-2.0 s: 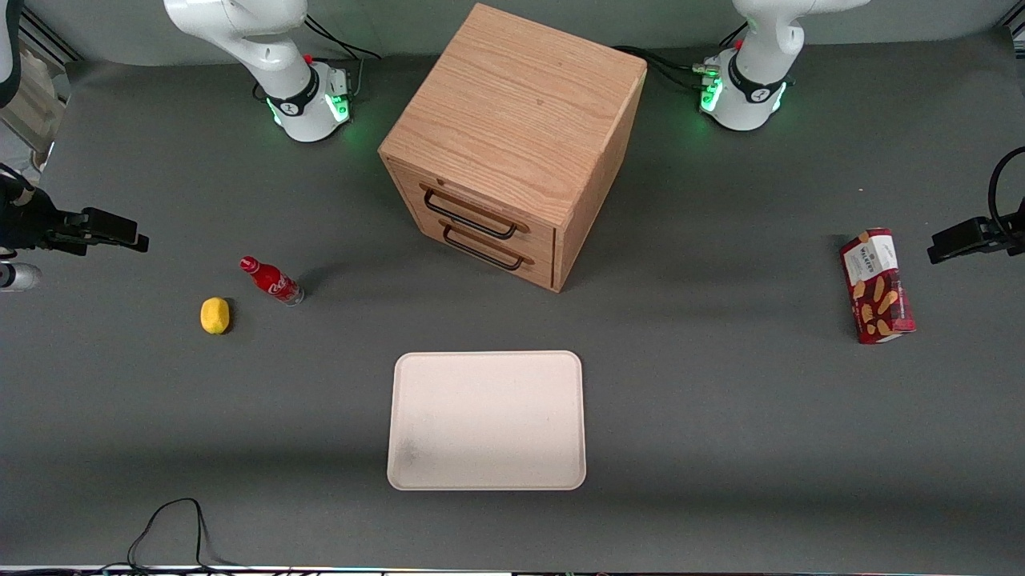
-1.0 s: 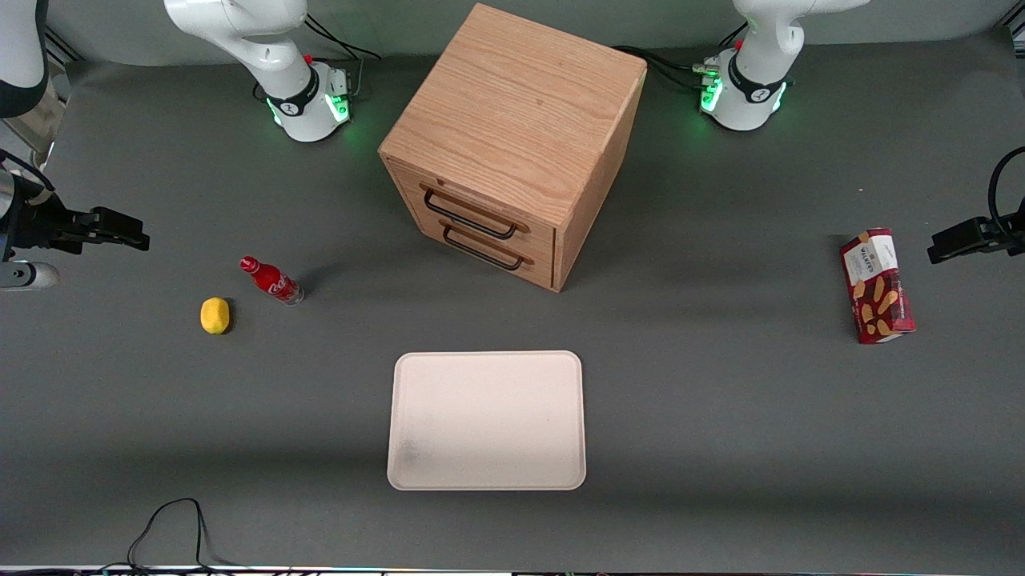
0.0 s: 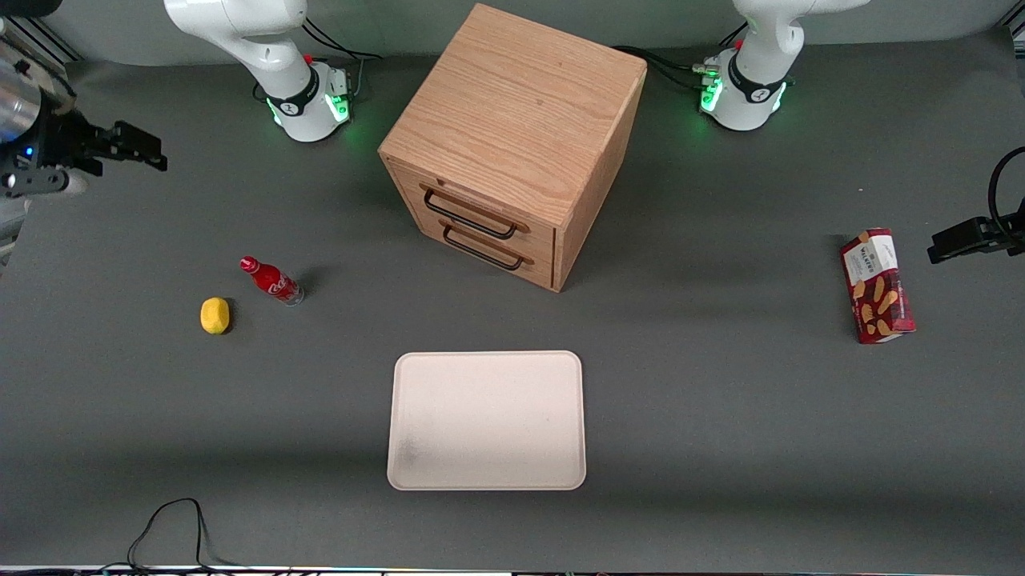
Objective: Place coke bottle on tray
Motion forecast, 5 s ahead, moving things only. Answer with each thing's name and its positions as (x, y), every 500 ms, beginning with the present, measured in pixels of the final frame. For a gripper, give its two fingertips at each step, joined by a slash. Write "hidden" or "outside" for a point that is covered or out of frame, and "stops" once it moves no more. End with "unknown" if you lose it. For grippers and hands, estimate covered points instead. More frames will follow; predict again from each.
red coke bottle: (272, 282) (272, 282) (272, 282) (272, 282) (272, 282) (272, 282) (272, 282) (272, 282) (272, 282) (259, 275) (230, 261)
gripper: (105, 170)/(164, 165) (120, 154)/(177, 149) (132, 179)/(187, 175) (155, 209)/(207, 204) (184, 232)/(233, 226) (209, 256)/(255, 246) (228, 272)/(272, 261) (235, 270)/(277, 259) (250, 268)/(265, 264) (246, 267)/(261, 263) (208, 248)/(224, 244)

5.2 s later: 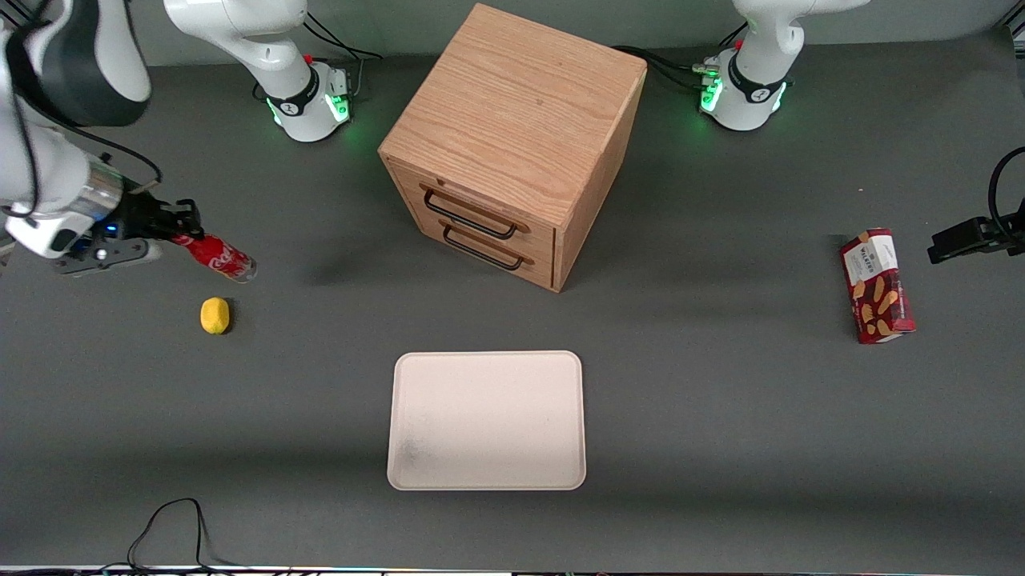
red coke bottle: (219, 256) (178, 265) (225, 315) (283, 366) (361, 410) (396, 429) (410, 436) (410, 437) (410, 444) stops
gripper: (181, 238)/(198, 235) (135, 250)/(155, 247) (158, 297)/(178, 295) (256, 359)/(275, 359) (339, 397)/(357, 398) (376, 413)/(393, 414) (389, 419)/(406, 419) (389, 419)/(405, 420) (372, 422)/(415, 424) (339, 404)/(389, 408) (260, 336)/(312, 340)

